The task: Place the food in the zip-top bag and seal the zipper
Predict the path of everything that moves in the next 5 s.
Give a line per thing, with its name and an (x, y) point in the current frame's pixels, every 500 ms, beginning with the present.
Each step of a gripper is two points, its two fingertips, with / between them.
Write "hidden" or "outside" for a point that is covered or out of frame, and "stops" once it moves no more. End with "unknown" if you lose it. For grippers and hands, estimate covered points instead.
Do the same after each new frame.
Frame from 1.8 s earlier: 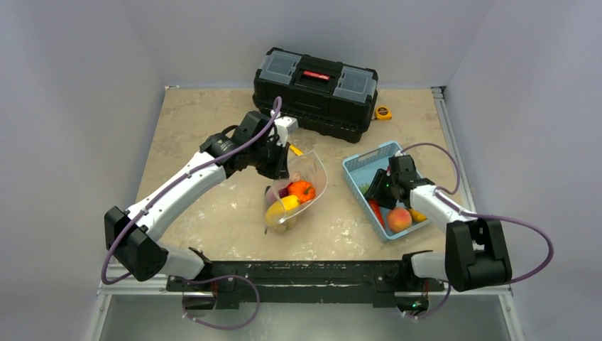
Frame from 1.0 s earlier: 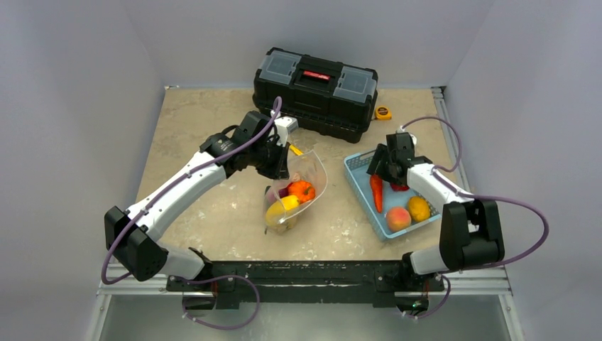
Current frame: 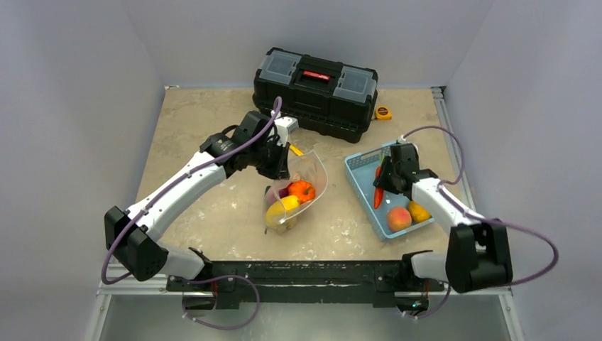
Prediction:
orange toy carrot: (379, 186) (348, 190) (317, 195) (294, 199) (304, 201) (298, 187) (293, 184) (292, 182) (287, 187) stops
robot's right gripper: (376, 183)/(382, 185) (348, 167)/(351, 169) (292, 198)/(295, 198) (290, 199)/(293, 201) (300, 200)/(303, 204) (294, 186)/(299, 194) (282, 177)/(294, 189) (298, 173)/(317, 177) (316, 185)/(339, 185) (370, 168)/(393, 179) (391, 197)/(410, 217)

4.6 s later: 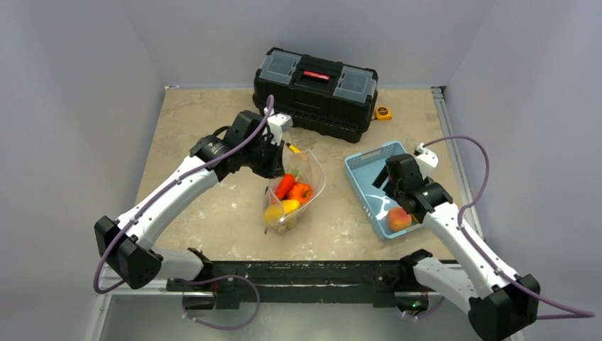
toy peach: (399, 219) (396, 220) (388, 218) (383, 207) (364, 183) (316, 176) (303, 189) stops
robot's right gripper: (381, 180)/(401, 193) (390, 200)/(409, 220) (376, 208)/(394, 223) (376, 197)/(391, 209) (364, 172)/(379, 179) (288, 172)/(306, 168) (287, 173)/(314, 166) (281, 186)/(307, 177) (274, 248)/(294, 229) (251, 253)/(282, 243) (274, 212)/(300, 210)

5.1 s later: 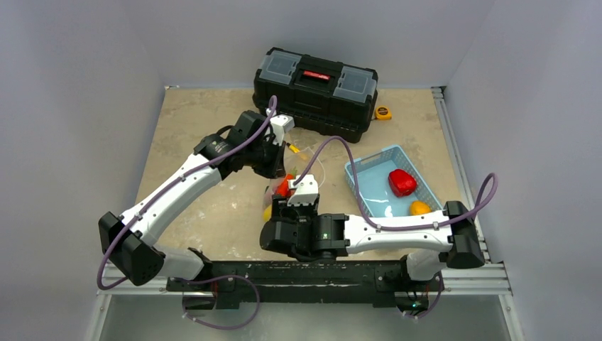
clear zip-top bag: (293, 191) (293, 192) (285, 200) (287, 201) (288, 205) (286, 205) (287, 199) (292, 200) (291, 200) (287, 199) (285, 198)
orange toy carrot: (284, 188) (285, 191) (276, 196) (278, 198) (279, 202) (282, 201) (284, 195) (285, 192) (282, 192) (278, 192) (273, 196)
toy peach: (303, 190) (304, 188) (291, 189) (292, 190) (291, 195) (291, 191) (292, 181) hidden hidden hidden hidden
yellow toy fruit: (280, 212) (281, 214) (283, 231) (289, 233) (289, 236) (291, 233) (295, 217) (298, 210) (299, 207) (298, 204) (296, 201)
purple toy onion: (276, 195) (276, 195) (273, 213) (275, 217) (277, 222) (277, 223) (277, 214) stops
robot's left gripper: (285, 174)/(285, 174) (268, 165)/(283, 171) (208, 169)/(239, 170) (232, 183)/(254, 197) (293, 189)/(293, 225) (294, 202)/(294, 212) (285, 192)/(285, 192) (282, 188)/(282, 188) (285, 182)/(285, 182) stops
robot's right gripper: (277, 207)/(296, 205) (291, 208)/(291, 208) (284, 209)/(284, 209) (290, 212)/(290, 212) (294, 219)/(294, 219) (296, 221)/(296, 221) (296, 213)/(308, 195) (308, 215)/(329, 198) (316, 214)/(336, 198) (301, 216)/(317, 197) (296, 202)/(309, 186)

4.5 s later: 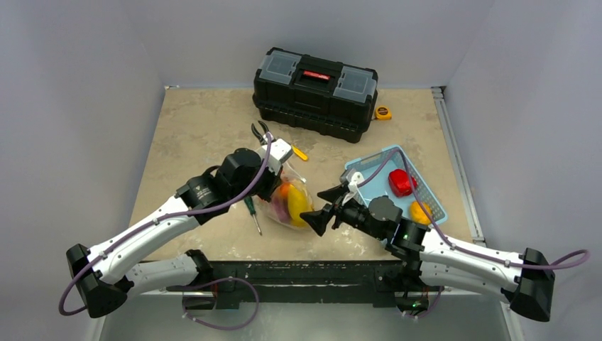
orange toy carrot: (277, 192) (273, 196) (268, 200) (267, 203) (268, 206) (271, 208) (273, 209) (276, 210) stops
yellow toy fruit: (297, 204) (296, 201) (295, 197) (296, 200) (298, 203) (300, 204) (303, 206) (306, 205) stops
purple toy onion: (279, 208) (279, 210) (278, 212) (280, 214) (282, 216) (284, 217) (288, 218) (292, 218) (295, 217) stops
robot's left gripper: (282, 181)/(282, 181) (282, 183)/(282, 183) (284, 184)/(284, 184) (286, 185)/(286, 185) (279, 178)/(292, 191) (293, 146)/(307, 165) (301, 174)/(310, 195) (303, 181)/(304, 185) (303, 185)/(303, 186) (301, 184)/(301, 184) (302, 186)/(304, 191)
robot's right gripper: (301, 214)/(316, 195) (296, 202)/(309, 186) (296, 197)/(307, 184) (296, 187)/(306, 171) (297, 186)/(297, 186) (300, 190)/(300, 190) (303, 189)/(303, 189) (308, 186)/(308, 186) stops

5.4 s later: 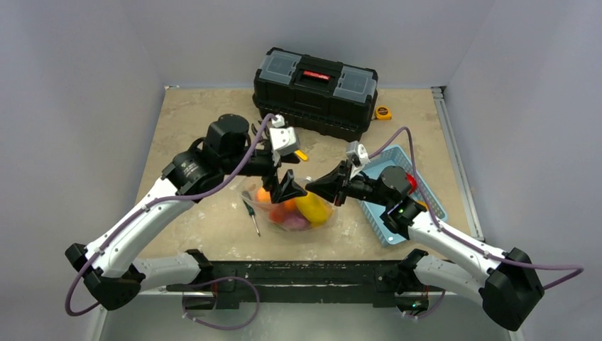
clear zip-top bag: (291, 204) (293, 206) (294, 206) (294, 207) (294, 207) (296, 208) (298, 208) (298, 208) (303, 208) (308, 207) (315, 210)
orange toy carrot: (279, 213) (282, 214) (283, 215) (284, 216) (284, 217) (288, 217) (292, 218) (291, 218) (290, 214) (289, 211) (295, 216)
toy peach: (266, 196) (268, 198) (270, 200) (271, 202) (273, 203) (276, 204) (278, 205) (277, 205) (279, 199) (281, 192) (286, 199)
yellow toy fruit: (312, 208) (315, 209) (315, 209) (316, 209) (317, 209) (320, 210) (324, 209) stops
small orange pumpkin: (290, 204) (293, 207) (293, 207) (294, 206) (295, 206) (298, 206) (301, 205) (300, 205) (300, 204) (300, 203) (306, 206)
purple toy onion: (295, 221) (299, 223) (300, 224) (301, 225) (302, 225) (306, 226) (310, 227) (309, 227) (308, 226) (307, 224) (317, 228)
robot's left gripper: (299, 162)/(307, 192) (304, 175)/(310, 200) (310, 174)/(312, 190) (312, 180)/(313, 188) (314, 184)/(314, 185) stops
robot's right gripper: (306, 187)/(306, 187) (310, 189)/(310, 189) (310, 191)/(310, 191) (310, 192)/(310, 192) (310, 191)/(310, 191) (322, 187)/(322, 187) (323, 191)/(326, 182) (307, 206)/(312, 187) (304, 189)/(304, 189) (310, 192)/(310, 192) (331, 184)/(331, 184)

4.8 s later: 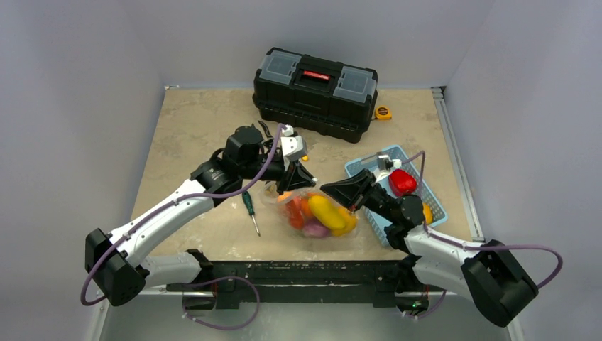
clear zip-top bag: (315, 210) (313, 210) (312, 210) (311, 210) (316, 209) (324, 214) (318, 214) (306, 212) (298, 211) (298, 212) (303, 208)
toy peach: (287, 197) (285, 204) (284, 204) (284, 203) (288, 200) hidden hidden hidden (275, 204) (275, 204) (275, 194)
purple toy onion: (316, 229) (319, 227) (316, 229) (314, 229) (314, 227) (322, 230) (318, 231) (308, 231) (302, 232) (303, 233) (303, 223)
robot's left gripper: (315, 181)/(315, 182) (313, 182)/(313, 182) (315, 185)/(315, 185) (316, 185)/(316, 187) (303, 169)/(312, 195) (308, 173)/(314, 200) (313, 196)/(312, 207) (300, 192)/(300, 192) stops
robot's right gripper: (322, 188)/(322, 188) (329, 185)/(329, 183) (318, 199)/(323, 176) (317, 194)/(317, 194) (322, 189)/(322, 189) (325, 195)/(325, 195) (327, 199)/(327, 199) (325, 194)/(329, 184) (320, 188)/(335, 169) (321, 186)/(325, 174) (314, 185)/(316, 176)

